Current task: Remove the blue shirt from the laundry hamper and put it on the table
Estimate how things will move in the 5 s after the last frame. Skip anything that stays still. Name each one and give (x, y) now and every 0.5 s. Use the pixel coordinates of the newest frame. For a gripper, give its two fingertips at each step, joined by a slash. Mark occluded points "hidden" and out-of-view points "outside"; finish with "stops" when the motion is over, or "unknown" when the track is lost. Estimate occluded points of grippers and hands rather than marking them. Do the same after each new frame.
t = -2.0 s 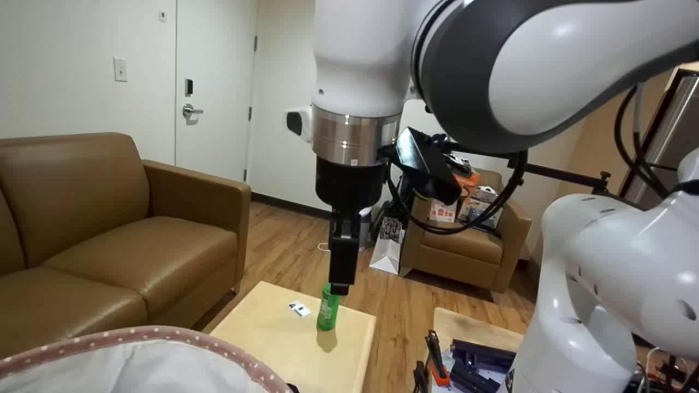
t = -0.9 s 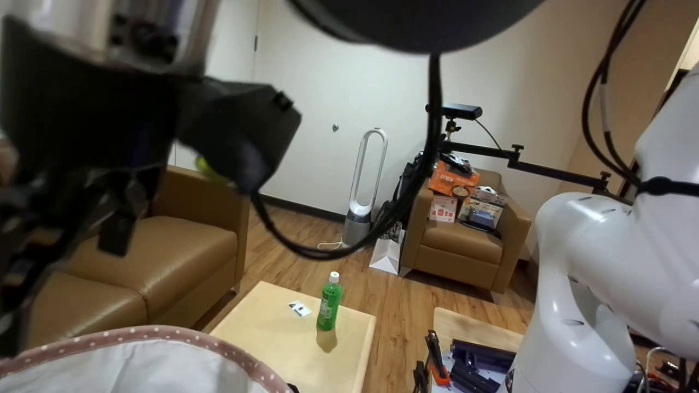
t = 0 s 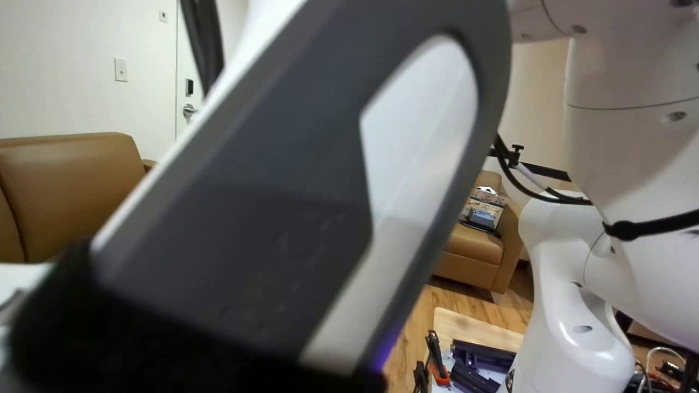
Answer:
gripper: outside outside outside outside outside outside outside outside outside (31, 327)/(20, 333) (120, 188)/(111, 191)

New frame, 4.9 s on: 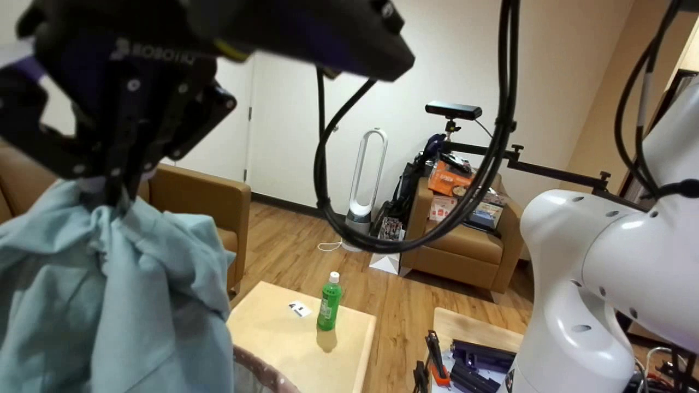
blue shirt: (115, 306) (137, 280) (233, 208) (316, 144) (299, 187) (269, 267) (259, 338) (267, 362) (285, 364) (298, 371) (307, 384)
gripper: (111, 205)/(101, 207) (129, 178)/(120, 180) (249, 30)/(242, 28) outside (346, 61)/(343, 59) (279, 188)/(275, 187) (256, 294)/(252, 294) (264, 342)/(261, 342) (298, 328)/(295, 328) (288, 330)/(285, 331) (276, 344)/(260, 353)

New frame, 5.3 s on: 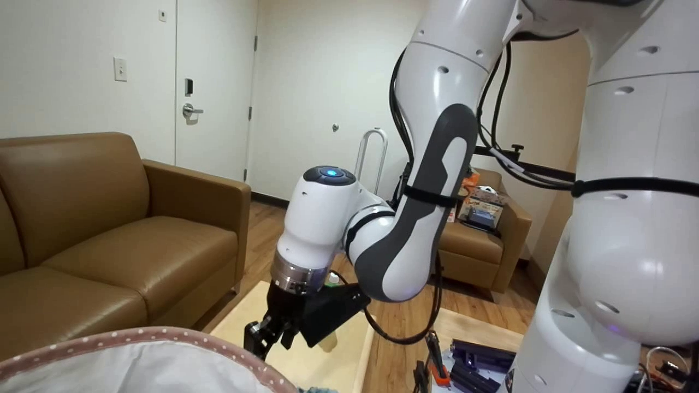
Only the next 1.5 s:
gripper: (285, 346)/(259, 364) (283, 316)/(253, 347) (266, 307)/(240, 347) (279, 220)/(251, 244)

